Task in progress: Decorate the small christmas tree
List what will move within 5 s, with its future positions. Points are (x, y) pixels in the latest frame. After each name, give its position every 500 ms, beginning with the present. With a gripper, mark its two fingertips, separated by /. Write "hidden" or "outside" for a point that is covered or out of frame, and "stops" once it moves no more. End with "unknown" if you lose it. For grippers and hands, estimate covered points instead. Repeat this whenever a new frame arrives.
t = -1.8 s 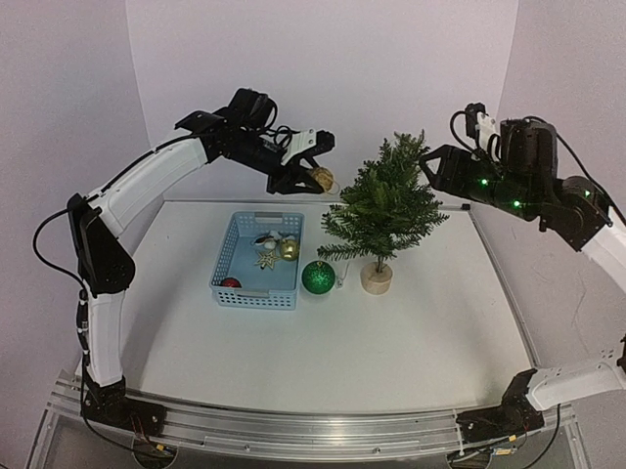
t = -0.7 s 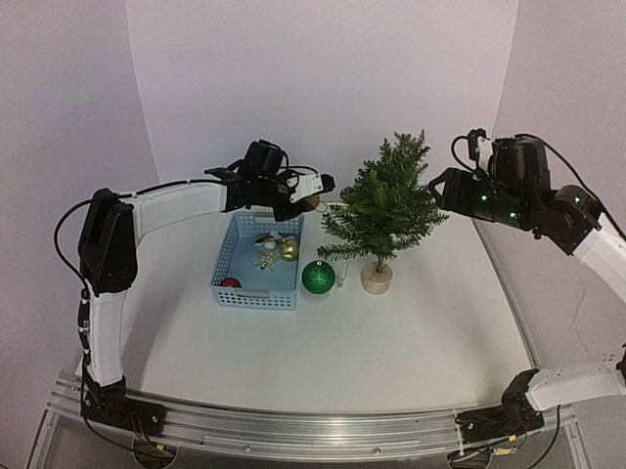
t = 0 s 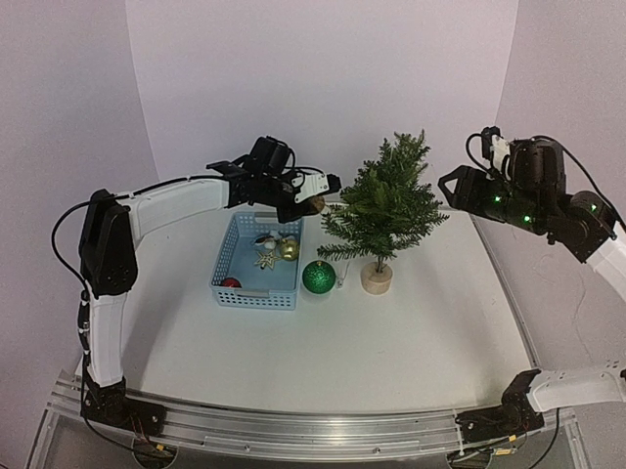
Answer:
small glittery gold bauble: (314, 203) (315, 199) (316, 182) (315, 205) (313, 209) (311, 202) (315, 209) (317, 214) (316, 222) (320, 244) (322, 242)
left gripper: (318, 212)/(317, 195) (319, 208)/(318, 191) (322, 191)/(319, 173) (319, 216)/(318, 197) (317, 219)/(316, 201) (316, 212)/(314, 194) (320, 219)/(318, 201) (320, 224)/(319, 206) (318, 229)/(317, 211) (320, 233)/(316, 209) (321, 234)/(317, 209)

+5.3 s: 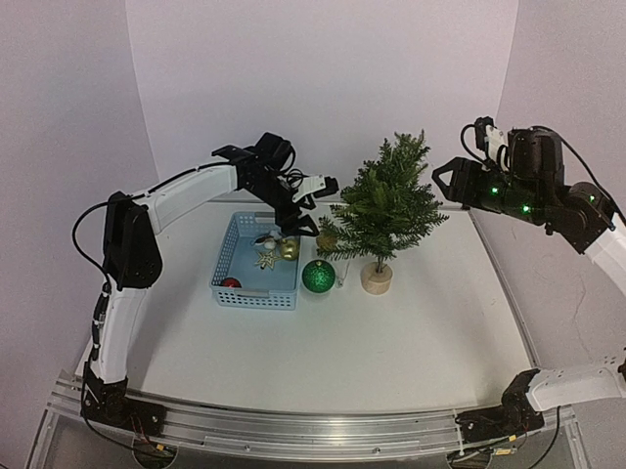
small glittery gold bauble: (327, 240) (323, 243) (321, 243) stops
smooth shiny gold bauble: (290, 250) (290, 250) (290, 250) (290, 250) (290, 250) (290, 250) (290, 250) (289, 251) (288, 226) (286, 153) (320, 114)
left gripper: (319, 234)/(315, 207) (284, 219)/(278, 196) (254, 263)/(258, 239) (277, 256)/(277, 232) (294, 255)/(291, 235) (291, 258)/(293, 240) (291, 259)/(294, 241) (290, 259)/(293, 242) (289, 235)/(291, 217) (285, 165)/(290, 140) (318, 131)/(324, 95)
right gripper: (431, 174)/(435, 176) (438, 168)/(442, 170) (433, 180)/(437, 182) (433, 181)/(437, 183) (434, 181)/(438, 183) (430, 182)/(434, 184) (429, 183)/(433, 185) (429, 180)/(433, 182) (429, 172)/(433, 174) (391, 121)/(396, 123) (329, 103)/(337, 106)

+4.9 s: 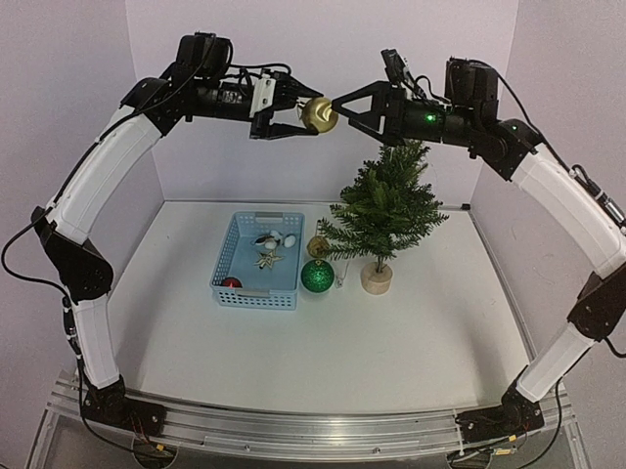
smooth shiny gold bauble: (320, 114) (322, 109) (323, 108) (325, 112) (358, 121) (431, 148) (465, 195) (467, 203) (464, 206) (465, 218) (461, 224)
left gripper: (318, 132)/(324, 96) (320, 128)/(326, 90) (321, 127)/(326, 89) (322, 130)/(327, 85) (318, 144)/(325, 84) (313, 158)/(319, 103) (313, 178)/(316, 130) (314, 187)/(315, 140) stops
right gripper: (331, 105)/(338, 107) (319, 97)/(328, 102) (316, 98)/(325, 103) (315, 103)/(325, 108) (347, 113)/(356, 117) (417, 141)/(423, 144) (451, 190)/(454, 191) (452, 201)/(457, 198) (449, 203)/(455, 200) (450, 215)/(456, 211) (447, 221)/(453, 217)

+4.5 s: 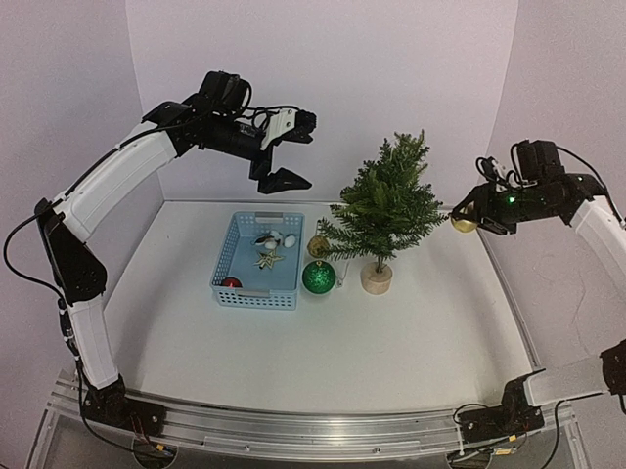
smooth shiny gold bauble: (465, 218) (461, 224) (457, 230) (455, 233) (454, 233) (453, 234) (444, 251) (440, 254) (438, 243) stops
left gripper: (311, 186)/(312, 140) (311, 186)/(312, 140) (311, 186)/(312, 140) (312, 185)/(313, 139) (313, 184)/(314, 137) (313, 184)/(314, 137) (312, 183)/(313, 137) (291, 192)/(290, 150) (255, 245)/(255, 215) (245, 276)/(242, 254) (247, 284)/(236, 265)
right gripper: (450, 215)/(456, 211) (447, 221)/(453, 217) (443, 227)/(449, 223) (441, 230)/(447, 226) (440, 230)/(446, 226) (439, 231)/(445, 227) (439, 228)/(444, 224) (442, 218)/(444, 213) (444, 209)/(446, 204) stops

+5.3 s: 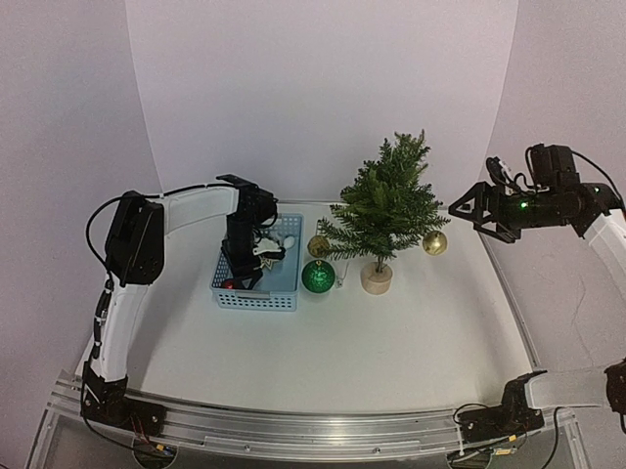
red bauble: (232, 288) (230, 290) (230, 289) (244, 250) (258, 208) (279, 160) (315, 166) (338, 193) (335, 196) (349, 178) (362, 160)
left gripper: (248, 289)/(233, 273) (242, 292)/(225, 279) (240, 292)/(223, 280) (247, 255)/(245, 245) (255, 216)/(269, 206) (277, 169)/(295, 159) (326, 172)/(329, 159) (350, 202)/(353, 182) (347, 206)/(350, 183) (361, 189)/(363, 164) (375, 172)/(376, 145)
right gripper: (449, 211)/(450, 206) (448, 209)/(449, 205) (449, 206)/(450, 202) (449, 190)/(457, 196) (450, 173)/(465, 189) (451, 158)/(466, 179) (447, 159)/(463, 179) (442, 165)/(458, 185) (442, 164)/(457, 185) (441, 168)/(456, 188) (440, 171)/(455, 190)

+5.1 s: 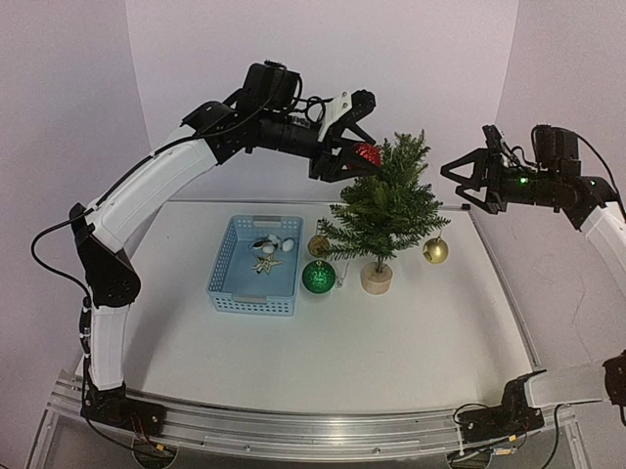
red bauble: (363, 159) (361, 170) (358, 179) (351, 181) stops
left gripper: (376, 171)/(377, 144) (374, 182)/(375, 155) (371, 191)/(372, 165) (364, 192)/(365, 167) stops
right gripper: (440, 171)/(455, 191) (440, 171)/(455, 191) (440, 171)/(455, 191) (440, 171)/(455, 191) (431, 159)/(445, 176) (395, 151)/(407, 162) (363, 159)/(372, 165) (365, 162)/(372, 166) stops

